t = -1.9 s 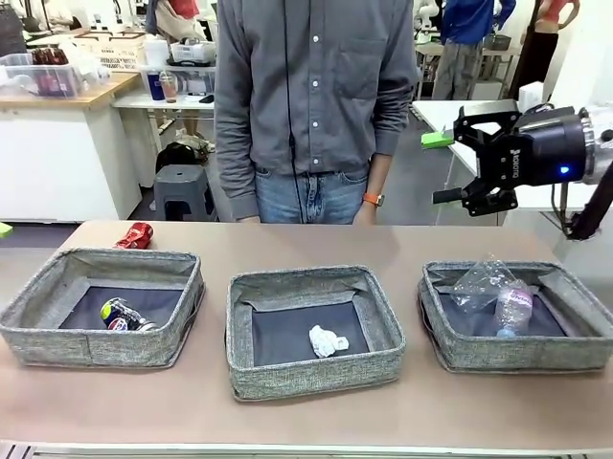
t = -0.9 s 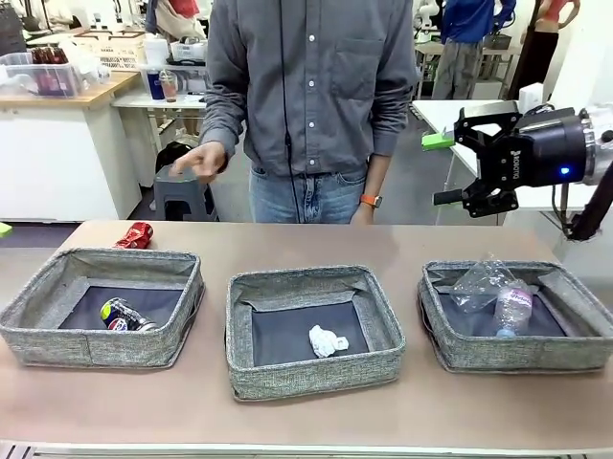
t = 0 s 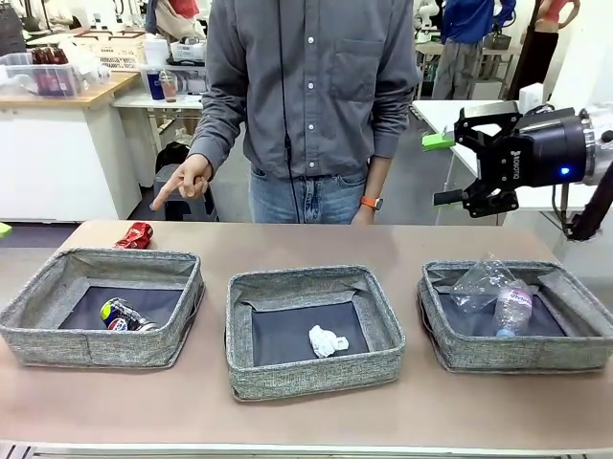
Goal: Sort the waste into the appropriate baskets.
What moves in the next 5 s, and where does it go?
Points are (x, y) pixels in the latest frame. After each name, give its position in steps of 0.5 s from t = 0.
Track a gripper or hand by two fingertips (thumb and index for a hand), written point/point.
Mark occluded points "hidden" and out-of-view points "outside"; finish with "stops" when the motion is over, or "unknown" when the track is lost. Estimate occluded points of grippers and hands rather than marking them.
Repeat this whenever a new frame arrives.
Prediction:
robot's left gripper: outside (21, 234)/outside (58, 225)/(9, 248) (142, 203)/(102, 213) (144, 202)/(105, 211) (153, 221)/(116, 225) (151, 237)/(116, 236) (151, 245)/(116, 244) (139, 246)/(132, 246) (138, 244)/(134, 244) (144, 244)/(127, 243)

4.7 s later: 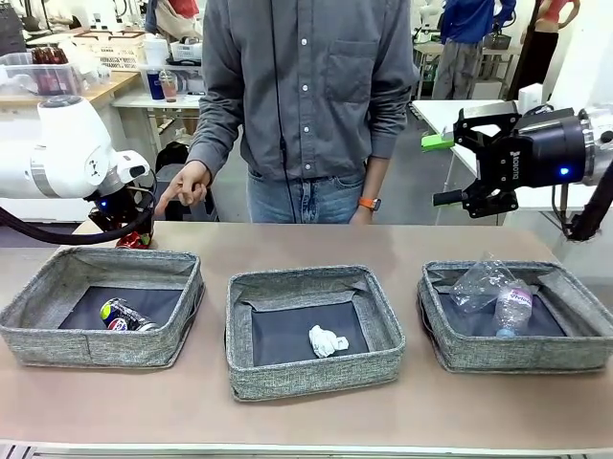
crushed red soda can: (135, 238) (129, 233) (98, 210) (72, 197) (74, 207) (87, 197) (168, 167) (243, 128) (270, 104) (282, 91) (288, 84)
hand on the left: (186, 193)/(155, 214) (195, 195)/(171, 214) (230, 209)/(233, 220) (228, 241)/(221, 255) (225, 247)/(219, 260) (234, 247)/(226, 260) (252, 245)/(245, 258) (258, 245)/(251, 258) (261, 245)/(254, 258) stops
hand on the right: (348, 243)/(352, 258) (345, 243)/(350, 258) (338, 242)/(343, 257) (327, 237)/(332, 252) (327, 239)/(332, 254) (335, 240)/(340, 255) (348, 241)/(353, 256) (353, 242)/(358, 257) stops
robot's left gripper: (144, 244)/(128, 243) (142, 242)/(126, 242) (111, 206)/(92, 207) (89, 192)/(65, 197) (91, 202)/(66, 206) (95, 197)/(71, 201) (191, 162)/(165, 167) (261, 127)/(233, 130) (304, 96)/(274, 98) (307, 89)/(277, 92) (308, 91)/(277, 94)

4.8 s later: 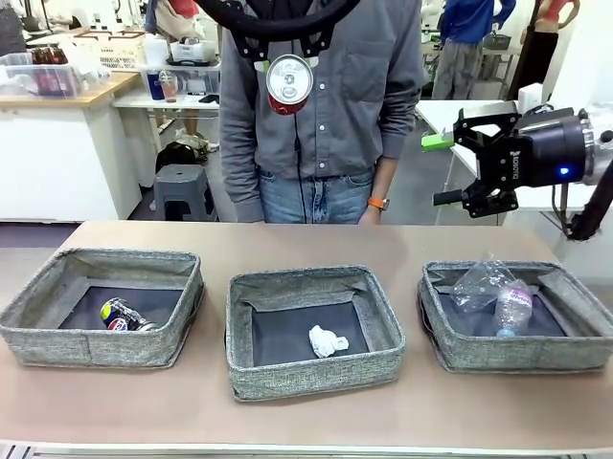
crushed red soda can: (288, 84) (288, 84) (288, 84) (288, 84) (288, 84) (288, 84) (273, 93) (204, 127) (136, 193) (106, 261) (116, 273)
hand on the left: (264, 244)/(257, 257) (265, 243)/(258, 257) (276, 221)/(276, 231) (240, 202)/(220, 216) (204, 205)/(169, 223) (203, 206)/(168, 225) stops
robot's left gripper: (308, 91)/(277, 94) (308, 91)/(277, 94) (308, 91)/(277, 94) (308, 91)/(277, 94) (308, 91)/(277, 94) (308, 91)/(277, 94) (301, 92)/(271, 94) (257, 85)/(229, 86) (152, 181)/(124, 186) (120, 257)/(93, 264) (128, 269)/(103, 278)

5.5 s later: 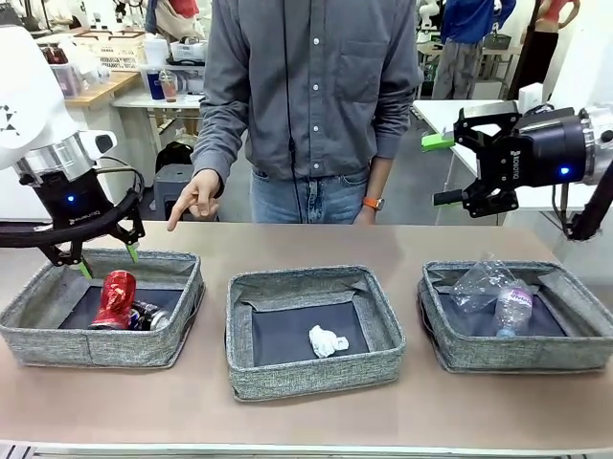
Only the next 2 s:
crushed red soda can: (114, 303) (147, 305) stops
crushed black Pepsi can: (139, 317) (144, 303) stops
hand on the left: (203, 210)/(170, 229) (219, 209)/(202, 223) (241, 230)/(233, 244) (234, 243)/(228, 257) (231, 247)/(224, 260)
hand on the right: (351, 243)/(356, 258) (350, 243)/(354, 258) (336, 240)/(341, 255) stops
robot's left gripper: (131, 263)/(91, 277) (138, 252)/(83, 272) (152, 242)/(99, 265) (190, 175)/(161, 214) (169, 149)/(176, 202)

